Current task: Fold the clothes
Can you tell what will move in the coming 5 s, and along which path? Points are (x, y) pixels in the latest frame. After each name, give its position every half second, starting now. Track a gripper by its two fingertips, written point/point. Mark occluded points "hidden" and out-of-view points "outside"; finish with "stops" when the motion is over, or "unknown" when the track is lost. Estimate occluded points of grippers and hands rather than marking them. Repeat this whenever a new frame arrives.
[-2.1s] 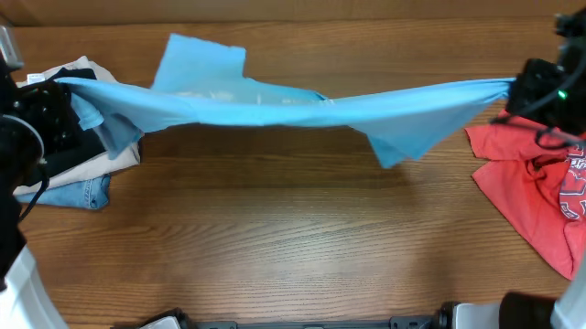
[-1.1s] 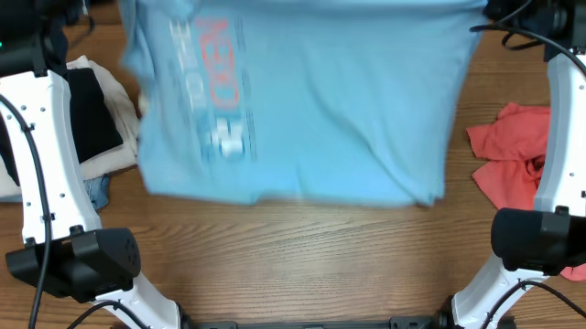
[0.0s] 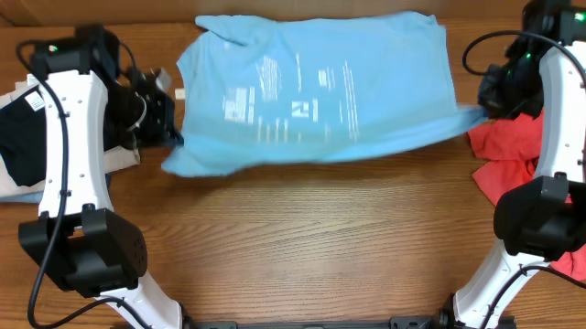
light blue t-shirt: (316, 93) (315, 113) (304, 138) (297, 149) (295, 142) stops
robot's left gripper: (182, 144)/(182, 144) (184, 183)/(184, 183) (153, 236)/(153, 236) (146, 231)/(146, 231) (154, 204)/(154, 204) (160, 199)/(160, 198) (161, 196)/(161, 196) (161, 195)/(161, 195) (161, 195)/(161, 195) (161, 195)/(161, 195) (159, 182)/(160, 182)
robot's right gripper: (486, 117)/(488, 118) (479, 170)/(480, 171) (495, 188)/(497, 189) (490, 200)/(491, 201) (490, 190)/(492, 192) (486, 182)/(490, 185) (468, 186)/(478, 191) (449, 209)/(459, 214) (443, 207)/(455, 214) (447, 214)/(447, 214) (459, 179)/(459, 179)

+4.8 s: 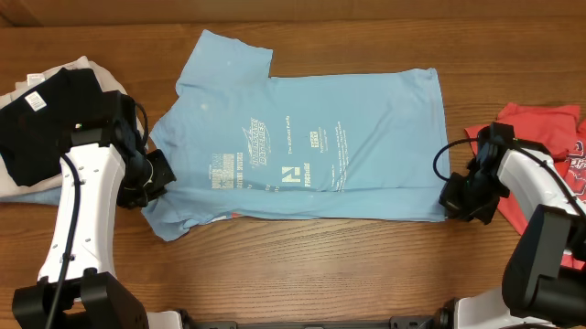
robot's left gripper: (161, 194)/(161, 194) (161, 174)/(161, 174) (168, 174)/(168, 174) (168, 161)/(168, 161) (163, 166)/(176, 158) (166, 178)/(179, 171) (177, 219)/(191, 211) (179, 222)/(193, 214) (172, 227)/(190, 217) (162, 223)/(182, 213) (153, 222)/(174, 212)
robot's right gripper: (448, 214)/(448, 215) (462, 167)/(463, 167) (463, 164)/(463, 164) (463, 159)/(464, 159) (458, 149)/(462, 151) (457, 152)/(462, 155) (446, 180)/(456, 186) (437, 187)/(439, 188) (431, 200)/(434, 201) (441, 201)/(443, 202) (442, 204)/(446, 206)

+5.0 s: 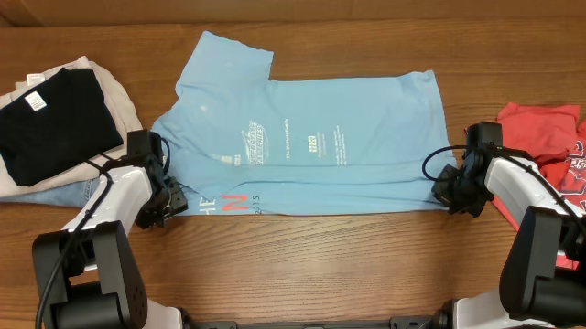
light blue t-shirt: (294, 143) (291, 155) stops
robot's left gripper: (153, 222)/(174, 212) (144, 230)/(166, 219) (146, 215)/(170, 201) (154, 207)/(178, 192) (154, 207)/(179, 192) (154, 207)/(179, 192) (154, 208)/(179, 193) (154, 208)/(179, 193) (154, 208)/(179, 193) (154, 208)/(179, 193) (159, 203)/(183, 188)
robot's right gripper: (442, 204)/(446, 206) (440, 224)/(444, 226) (449, 196)/(454, 199) (445, 193)/(457, 201) (445, 199)/(450, 202) (444, 194)/(444, 195) (446, 155)/(452, 159) (440, 178)/(447, 182) (426, 175)/(433, 178) (347, 195)/(354, 193) (309, 213)/(317, 208)

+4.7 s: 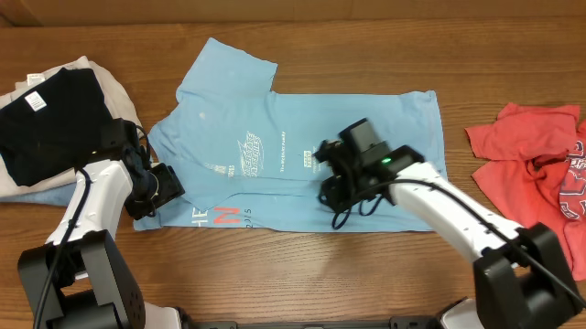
robot's left gripper: (155, 208)/(179, 193) (161, 201)/(185, 186) (163, 201)/(187, 186) (164, 204)/(188, 189) (161, 182)/(184, 170) (135, 71)/(170, 60) (170, 61)/(199, 54) (176, 79)/(203, 73) (184, 83)/(200, 80) (194, 87)/(196, 87) (200, 95)/(200, 95)
robot's right gripper: (320, 202)/(327, 197) (309, 209)/(317, 204) (323, 198)/(331, 193) (330, 170)/(342, 166) (357, 140)/(376, 138) (385, 89)/(426, 89) (384, 93)/(426, 93) (385, 96)/(426, 96) (385, 98)/(426, 98) (384, 89)/(424, 89) (411, 77)/(446, 85)

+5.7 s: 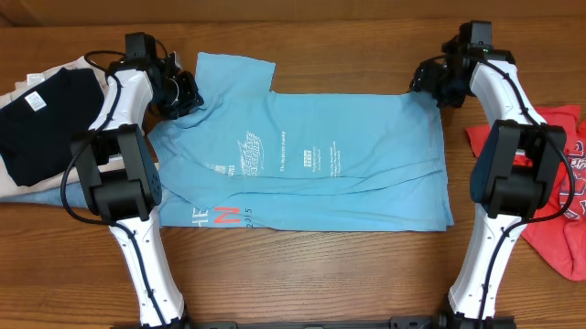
light blue t-shirt: (290, 157) (290, 157) (290, 157) (290, 157) (293, 166) (296, 174) (297, 181) (297, 185) stops
robot's left gripper: (202, 101)/(202, 101) (202, 102)/(203, 102) (202, 102)/(203, 102) (200, 96)/(200, 96) (188, 89)/(188, 89) (167, 114)/(167, 114) (156, 144)/(157, 144) (153, 155)/(153, 155) (156, 171)/(156, 171) (158, 178)/(158, 178) (158, 184)/(158, 184)
robot's right gripper: (411, 86)/(436, 96) (414, 86)/(437, 95) (423, 93)/(428, 95) (435, 101)/(435, 101) (453, 95)/(453, 95) (464, 119)/(464, 119) (468, 135)/(468, 135) (467, 127)/(467, 128) (461, 159)/(461, 159) (457, 181)/(457, 181) (457, 183)/(458, 184)

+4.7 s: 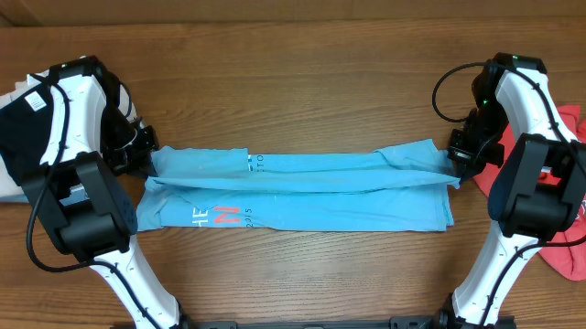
robot's left gripper: (157, 180)/(157, 179) (160, 188)/(160, 188) (160, 191)/(161, 191) (154, 194)/(163, 190) (154, 193)/(162, 189) stops
robot's right gripper: (456, 183)/(457, 183) (456, 184)/(458, 184) (456, 189)/(458, 190) (455, 189)/(458, 190) (454, 197)/(457, 197) (456, 196)/(464, 199) (435, 182)/(452, 188) (424, 147)/(438, 152) (423, 143)/(432, 146) (440, 145)/(440, 145) (444, 145)/(446, 145)

